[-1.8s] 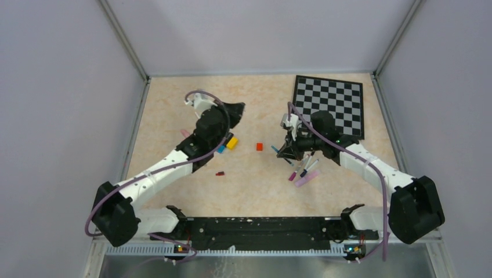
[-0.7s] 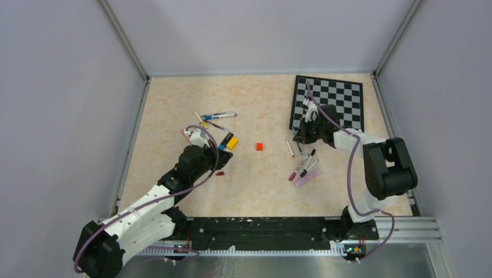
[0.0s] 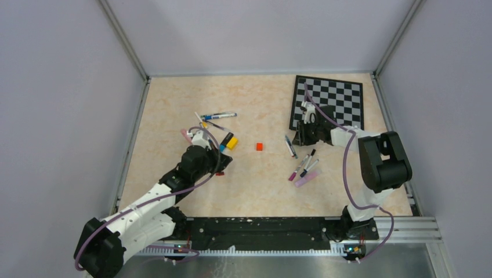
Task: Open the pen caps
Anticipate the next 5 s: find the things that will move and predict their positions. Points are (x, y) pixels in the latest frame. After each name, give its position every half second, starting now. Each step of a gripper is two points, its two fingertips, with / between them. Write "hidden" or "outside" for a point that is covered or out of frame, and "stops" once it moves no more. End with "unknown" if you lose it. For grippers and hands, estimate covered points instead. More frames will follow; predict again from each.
thin blue pen: (291, 147) (285, 149) (282, 150) stops
short white pen with red tip: (289, 148) (283, 150) (280, 151) stops
white marker with grey tip: hidden hidden (198, 154) (198, 154) (198, 154) (198, 154) (198, 154) (197, 155) (193, 155) (202, 149) (243, 145)
grey marker cap: hidden hidden (193, 147) (193, 147) hidden hidden hidden hidden hidden hidden (241, 133)
robot's left gripper: (230, 158)/(230, 158) (229, 167)/(229, 167) (236, 170)/(236, 170) (227, 173)/(230, 173) (224, 168)/(232, 167) (203, 144)/(222, 140) (195, 154)/(208, 147) (194, 158)/(200, 155) (196, 158)/(196, 158) (196, 140)/(196, 140) (245, 148)/(245, 148)
robot's right gripper: (293, 142)/(297, 142) (292, 140)/(298, 138) (294, 138)/(300, 134) (295, 139)/(301, 134) (296, 139)/(301, 134) (296, 146)/(300, 138) (298, 152)/(302, 143) (299, 152)/(302, 143) (299, 152)/(302, 143) (299, 155)/(302, 145) (293, 157)/(295, 148)

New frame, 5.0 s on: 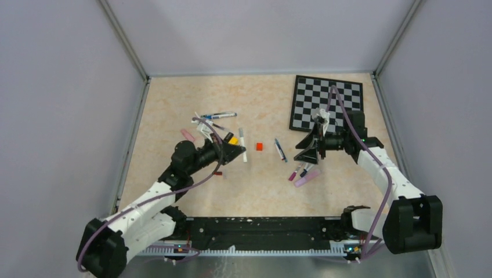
white marker with grey tip: (243, 145) (278, 140) (282, 140) (281, 144) (281, 151) (282, 154) (283, 157) (284, 158) (284, 157) (285, 163) (292, 148)
grey marker cap: (241, 133) (276, 127) (281, 127) (279, 133) (278, 141) (278, 144) (280, 146) (280, 147) (279, 146) (245, 94) (244, 133)
robot's left gripper: (244, 148)/(244, 148) (279, 142)/(279, 142) (285, 143)/(285, 143) (280, 140)/(286, 144) (262, 133)/(270, 142) (277, 137)/(282, 143) (282, 142)/(283, 143) (286, 145)/(286, 145) (282, 140)/(282, 140) (243, 88)/(243, 88) (244, 126)/(244, 126)
robot's right gripper: (294, 157)/(295, 148) (283, 153)/(284, 146) (281, 151)/(281, 148) (280, 153)/(280, 153) (282, 164)/(282, 164) (281, 166)/(281, 166) (281, 166)/(281, 166) (281, 164)/(279, 159) (279, 157)/(279, 157) (278, 161)/(278, 161) (289, 145)/(289, 145)

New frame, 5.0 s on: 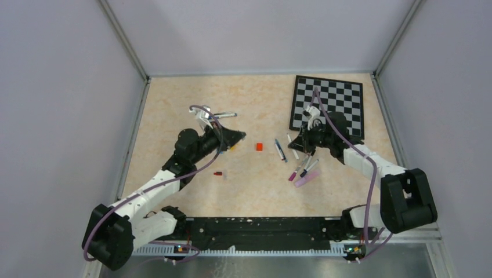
white marker with grey tip: (293, 147) (291, 145) (288, 149) (284, 151) stops
grey marker cap: (244, 137) hidden hidden hidden (232, 174) (237, 172) stops
robot's left gripper: (244, 132)/(244, 132) (239, 168)/(239, 168) (235, 176)/(235, 176) (234, 175)/(234, 175) (232, 172)/(234, 172) (230, 171)/(234, 170) (229, 156)/(235, 155) (233, 160)/(242, 160) (236, 166)/(245, 166) (237, 171)/(243, 171) (236, 171)/(238, 171)
robot's right gripper: (289, 145)/(289, 144) (288, 143)/(288, 143) (286, 148)/(288, 147) (285, 149)/(289, 147) (287, 146)/(289, 143) (289, 144)/(292, 142) (293, 150)/(294, 145) (295, 156)/(296, 150) stops

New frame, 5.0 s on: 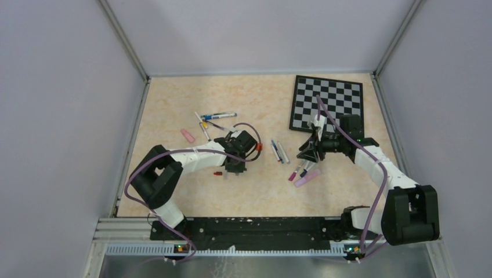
grey marker cap: (238, 172) (232, 173) (227, 175) stops
robot's left gripper: (237, 171)/(238, 171) (228, 173)/(230, 174) (225, 172)/(230, 172) (226, 172)/(231, 172) (226, 173)/(231, 173) (226, 173)/(232, 173) (217, 151)/(237, 151) (227, 154)/(243, 154) (231, 154)/(246, 154) (227, 153)/(242, 154) (226, 154)/(241, 155)
robot's right gripper: (297, 155)/(299, 150) (297, 155)/(299, 150) (297, 155)/(299, 150) (297, 155)/(299, 149) (297, 155)/(299, 149) (297, 155)/(299, 149) (298, 159)/(300, 150) (304, 177)/(303, 165) (304, 163)/(301, 159) (303, 165)/(299, 162) (302, 166)/(300, 164)

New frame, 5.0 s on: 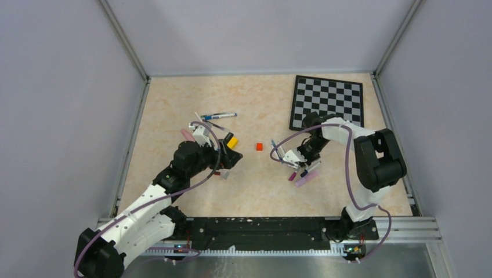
white marker with magenta tip: (299, 167) (298, 167) (294, 166) (287, 165) (283, 169) (284, 167) (283, 167) (286, 167) (286, 172) (289, 156) (292, 144)
magenta marker cap: (292, 177) (290, 175) (284, 172) (275, 166) (273, 163) (274, 161) (274, 160) (277, 160) (244, 126) (237, 148) (233, 171)
robot's left gripper: (226, 154)/(241, 155) (228, 155)/(243, 156) (241, 161)/(252, 162) (254, 161)/(263, 161) (266, 157)/(275, 154) (272, 156)/(278, 155) (275, 156)/(275, 156) (279, 155)/(280, 155) (250, 127)/(251, 127) (233, 129)/(233, 129) (233, 166)/(233, 165)
robot's right gripper: (302, 166)/(300, 164) (301, 166)/(301, 165) (297, 165)/(296, 165) (289, 166)/(289, 165) (285, 170)/(285, 169) (283, 168)/(283, 167) (283, 169)/(283, 166) (280, 169)/(280, 166) (281, 170)/(281, 170) (289, 159)/(289, 159) (288, 142)/(288, 142)

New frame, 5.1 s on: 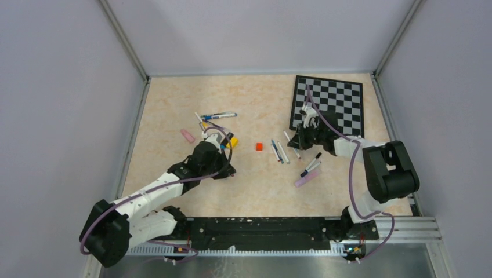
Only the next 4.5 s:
white marker with magenta tip: (292, 145) (289, 152) stops
robot's left gripper: (234, 171)/(234, 171) (236, 175)/(237, 174) (234, 174)/(236, 173) (231, 172)/(236, 172) (228, 166)/(233, 167) (209, 152)/(228, 153) (220, 157)/(238, 160) (225, 157)/(242, 160) (227, 158)/(243, 160) (237, 163)/(249, 164)
robot's right gripper: (288, 144)/(289, 143) (288, 146)/(291, 146) (287, 142)/(290, 141) (289, 143)/(291, 141) (292, 148)/(294, 145) (303, 170)/(302, 159) (311, 186)/(306, 178) stops

